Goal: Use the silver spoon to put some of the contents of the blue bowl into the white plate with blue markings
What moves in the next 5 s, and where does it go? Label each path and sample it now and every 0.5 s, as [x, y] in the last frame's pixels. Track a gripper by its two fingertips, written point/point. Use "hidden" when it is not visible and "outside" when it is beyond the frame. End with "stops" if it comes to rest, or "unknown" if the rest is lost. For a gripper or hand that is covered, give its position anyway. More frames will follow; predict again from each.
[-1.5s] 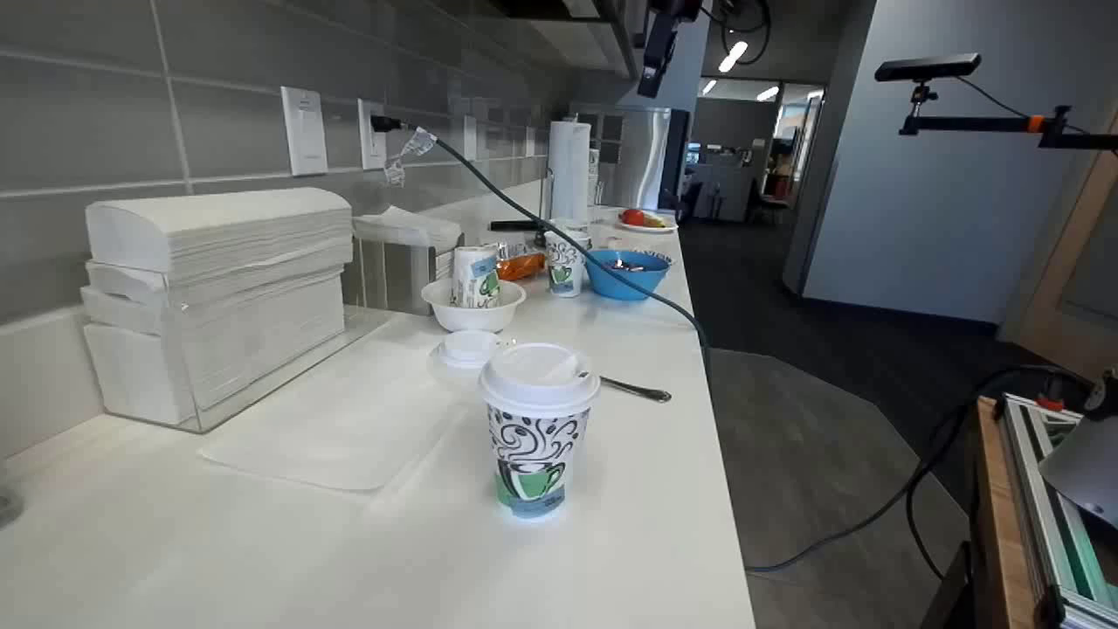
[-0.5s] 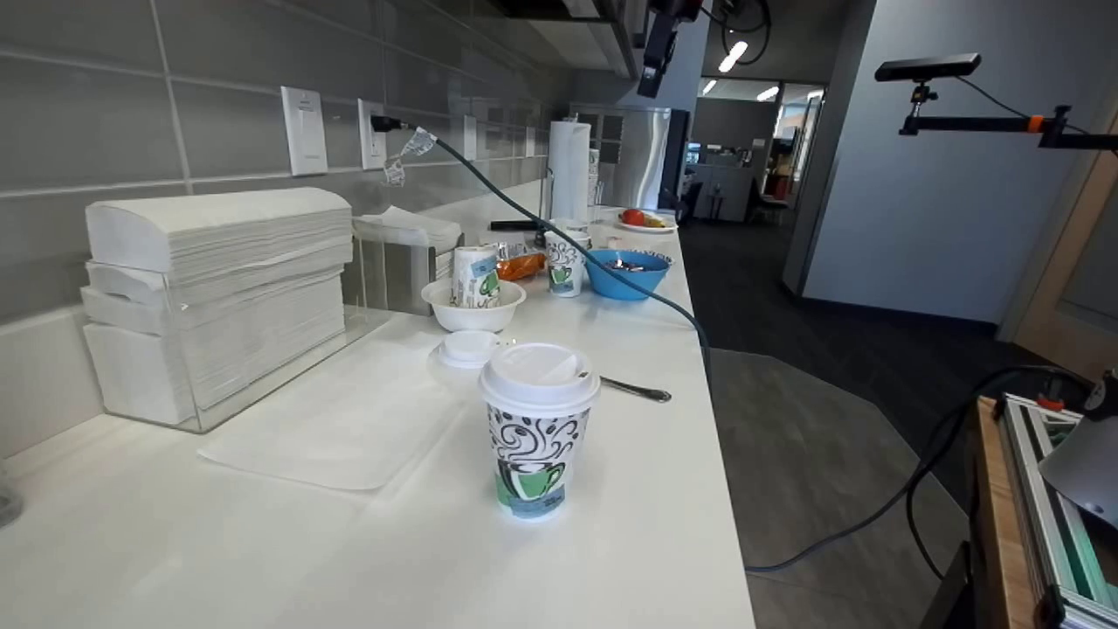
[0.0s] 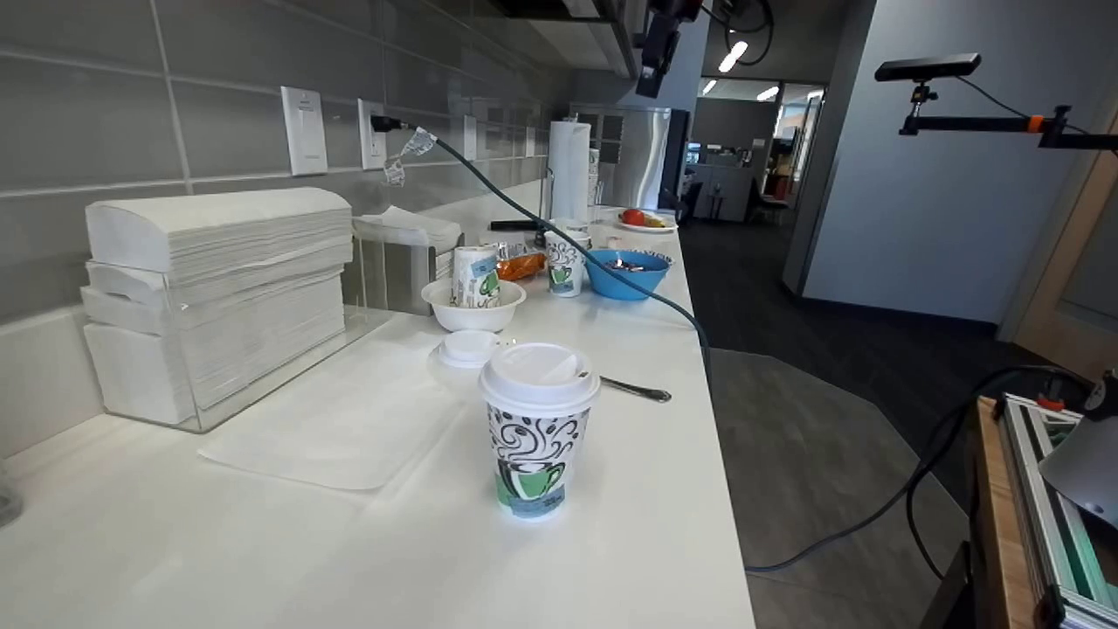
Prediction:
gripper: [652, 96]/[645, 95] [667, 125]/[644, 121] [681, 167]/[646, 165] [686, 211]/[643, 205] [680, 223]/[636, 213] [678, 233]/[634, 224] [671, 251]/[629, 243] [657, 262]/[623, 255] [643, 268]/[617, 262] [632, 268]/[614, 263] [629, 271]/[617, 268]

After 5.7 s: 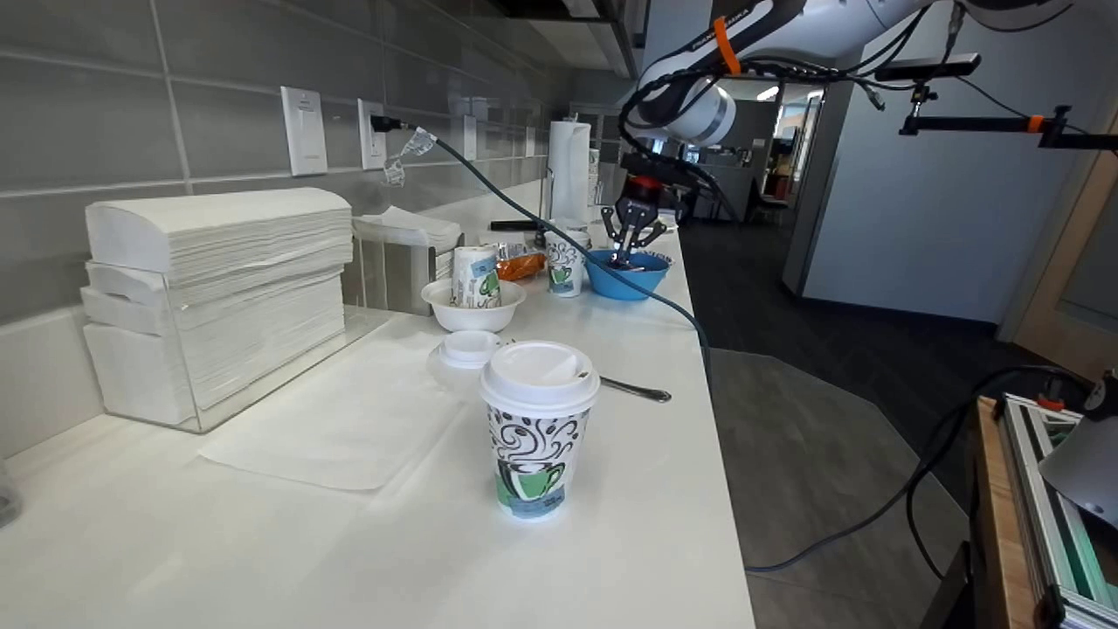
silver spoon: [624, 259] [637, 229] [649, 204] [656, 211] [643, 230] [643, 237] [645, 242] [641, 250] [635, 255] [630, 257] [626, 259]
gripper: [623, 265]/[618, 263] [629, 243]/[624, 241] [650, 214]/[645, 211] [656, 225]/[651, 223] [645, 243]/[640, 240] [642, 254]/[637, 252] [643, 261]/[639, 259] [642, 268]/[638, 266] [634, 273]/[629, 272] stops

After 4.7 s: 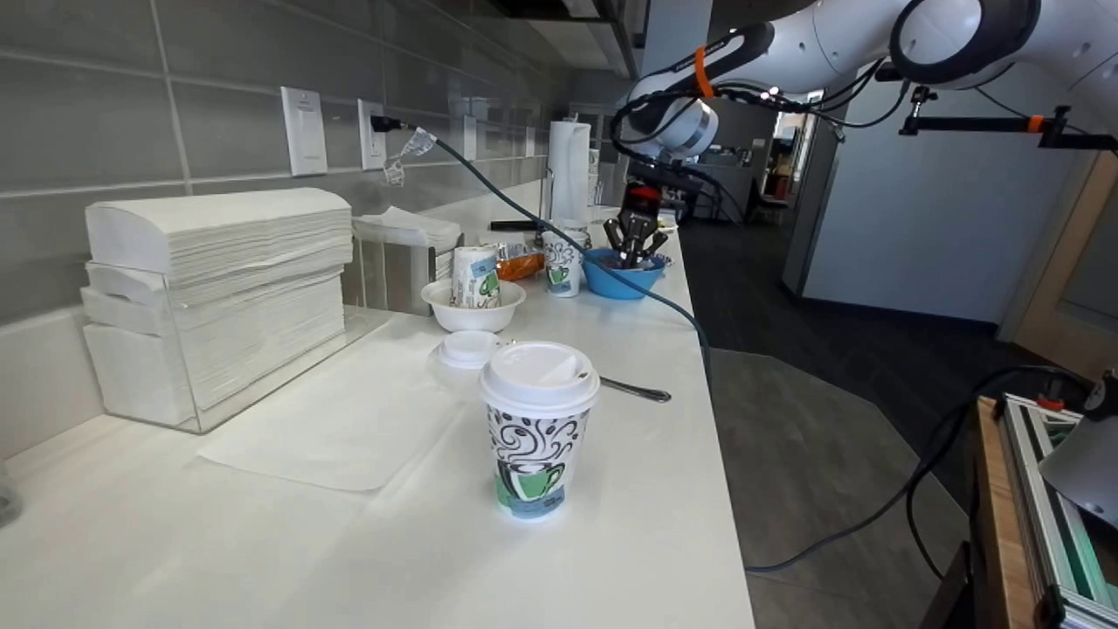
silver spoon: [627, 259] [626, 258] [627, 255] [630, 244] [634, 231] [641, 226] [652, 219] [660, 220] [657, 224] [651, 225] [646, 224]
gripper: [631, 275]/[626, 274] [630, 271]/[626, 270] [634, 265]/[629, 265] [637, 254]/[632, 253] [639, 240]/[634, 239] [646, 235]/[641, 234] [655, 226]/[650, 225] [662, 233]/[657, 232] [655, 239]/[651, 238] [641, 239]/[637, 237] [636, 239]/[633, 236]

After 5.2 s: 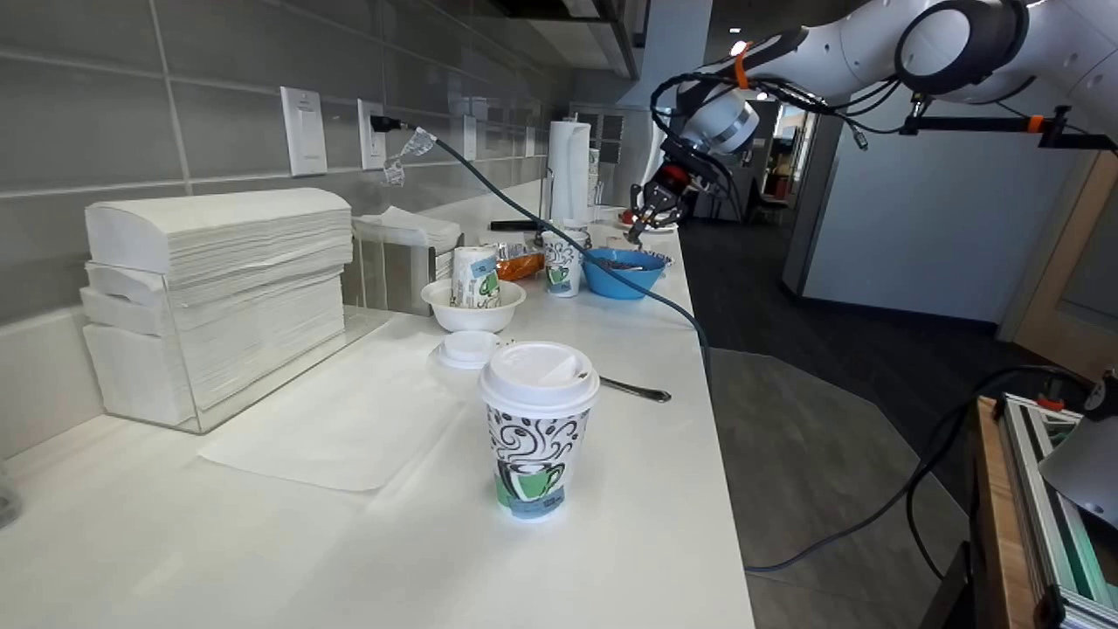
silver spoon: [646, 224] [647, 221] [649, 220] [651, 218] [653, 217] [654, 218] [654, 220] [655, 221] [657, 240] [659, 266] [658, 267]
gripper: [635, 238]/[632, 236] [633, 235]/[630, 232] [634, 237]/[631, 234] [633, 237]/[630, 234] [637, 236]/[635, 233] [649, 225]/[647, 221] [658, 225]/[656, 221] [650, 230]/[648, 226] [642, 245]/[639, 242] [648, 269]/[645, 267] [647, 272]/[645, 270]

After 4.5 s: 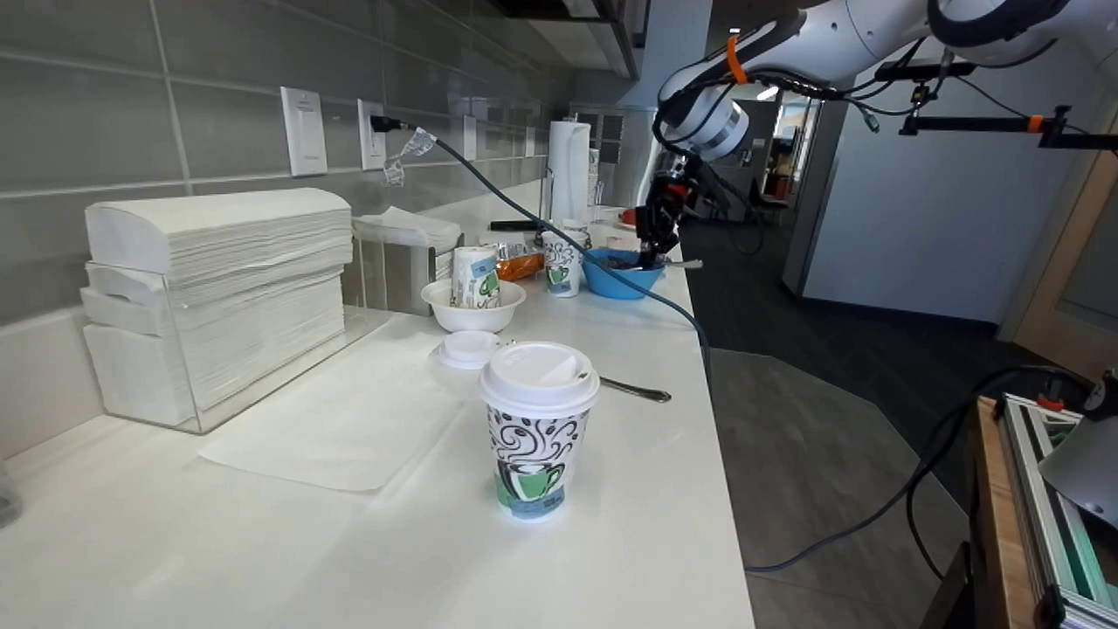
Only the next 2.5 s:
gripper: [648, 268]/[645, 266] [647, 272]/[645, 270] [646, 272]/[643, 270] [635, 270]/[632, 268] [636, 271]/[624, 263] [636, 238]/[608, 218]

